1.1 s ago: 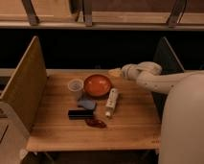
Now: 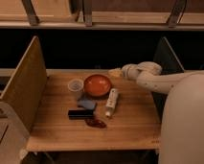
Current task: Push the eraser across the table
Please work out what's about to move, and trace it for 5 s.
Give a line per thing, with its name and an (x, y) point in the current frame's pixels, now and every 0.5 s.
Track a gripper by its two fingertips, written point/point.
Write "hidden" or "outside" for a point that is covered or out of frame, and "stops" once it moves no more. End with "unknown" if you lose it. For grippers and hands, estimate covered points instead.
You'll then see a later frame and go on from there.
robot's right gripper: (109, 72)/(124, 67) (110, 71)/(123, 67) (115, 70)/(118, 69) (113, 81)/(114, 80) (111, 106)/(112, 106) (108, 111)/(109, 111) (94, 115)/(95, 114) (91, 115)/(92, 114) (78, 115)/(79, 114) (70, 108)/(70, 107) (80, 109)/(81, 108)

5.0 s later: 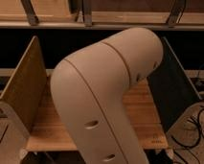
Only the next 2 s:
robot's right gripper: (80, 109)/(81, 108) (80, 113)/(80, 112) (73, 119)/(74, 118) (65, 114)/(65, 113) (74, 104)/(74, 102)

